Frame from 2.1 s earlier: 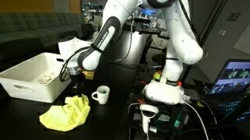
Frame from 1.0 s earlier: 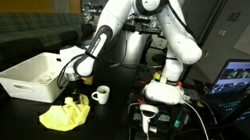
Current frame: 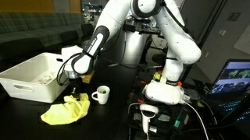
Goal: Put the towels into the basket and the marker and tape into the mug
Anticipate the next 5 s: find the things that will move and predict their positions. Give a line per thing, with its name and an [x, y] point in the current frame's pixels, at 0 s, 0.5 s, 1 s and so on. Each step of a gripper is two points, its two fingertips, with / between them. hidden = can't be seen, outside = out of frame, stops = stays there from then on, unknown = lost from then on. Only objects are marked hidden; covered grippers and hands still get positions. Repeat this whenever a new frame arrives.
yellow towel: [68, 110] [68, 109] [72, 101] [81, 88] [91, 74] [93, 62] [89, 53] [82, 46] [70, 42] [60, 41] [56, 54]
small orange tape roll: hidden hidden hidden hidden hidden [100, 77] [101, 77] [102, 78] [104, 79] stops
gripper: [81, 96]/[79, 100] [80, 93]/[80, 94] [83, 87]/[82, 88] [90, 75]/[90, 76] [96, 64]/[95, 64] [97, 48]/[96, 48] [93, 36]/[91, 37] [83, 28]/[81, 28] [70, 24]/[69, 24] [58, 23]/[56, 23] [48, 26]/[46, 26]

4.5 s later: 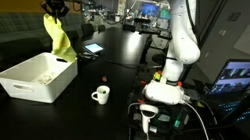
yellow towel: [60, 40] [56, 53] [53, 66] [50, 78] stops
gripper: [58, 23]/[57, 23] [48, 26]/[47, 26] [45, 29]/[43, 29] [54, 35]/[44, 36] [66, 36]/[52, 38] [76, 38]/[64, 39] [85, 47]/[74, 49] [97, 59]/[86, 60] [113, 69]/[103, 71] [119, 76]/[109, 78] [117, 78]/[106, 77]

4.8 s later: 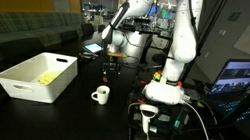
gripper: [117, 77]/[107, 77] [116, 79]/[105, 78] [114, 79]/[105, 77] [111, 79]/[103, 76] [112, 79]/[104, 77] [112, 79]/[105, 77] [110, 81]/[103, 79] stops

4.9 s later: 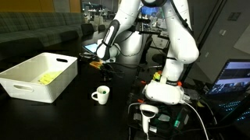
small orange tape roll: [105, 79] [104, 79] [104, 78] [104, 78] [104, 78] [102, 77] [99, 76] [96, 75] [95, 75] stops
gripper: [110, 82]/[104, 78] [109, 81]/[103, 77] [109, 79]/[103, 76] [108, 79]/[102, 76] [108, 80]/[103, 76] [107, 79]/[103, 77] [106, 80]/[105, 79] [105, 80]/[105, 79] [105, 77]/[101, 76] [105, 73]/[97, 71] [102, 72]/[94, 70]

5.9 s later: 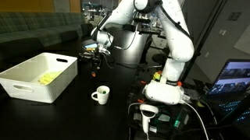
gripper: [97, 72]/[92, 70] [95, 69]/[90, 68] [97, 73]/[91, 71] [100, 75]/[95, 73] [101, 75]/[96, 73] [99, 77]/[96, 75] [95, 76]/[95, 75] [98, 71]/[95, 70] [103, 70]/[96, 68] [104, 71]/[94, 71] [103, 70]/[92, 72]

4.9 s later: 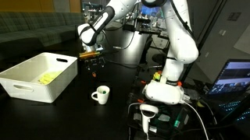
gripper: [103, 70]/[92, 72] [104, 71]/[94, 75] [103, 69]/[96, 75] [97, 65]/[93, 72] [89, 65]/[87, 72] [87, 70]/[86, 75] [93, 73]/[89, 76] [93, 71]/[86, 73] [96, 70]/[88, 72] [97, 71]/[89, 73] [99, 71]/[91, 74]

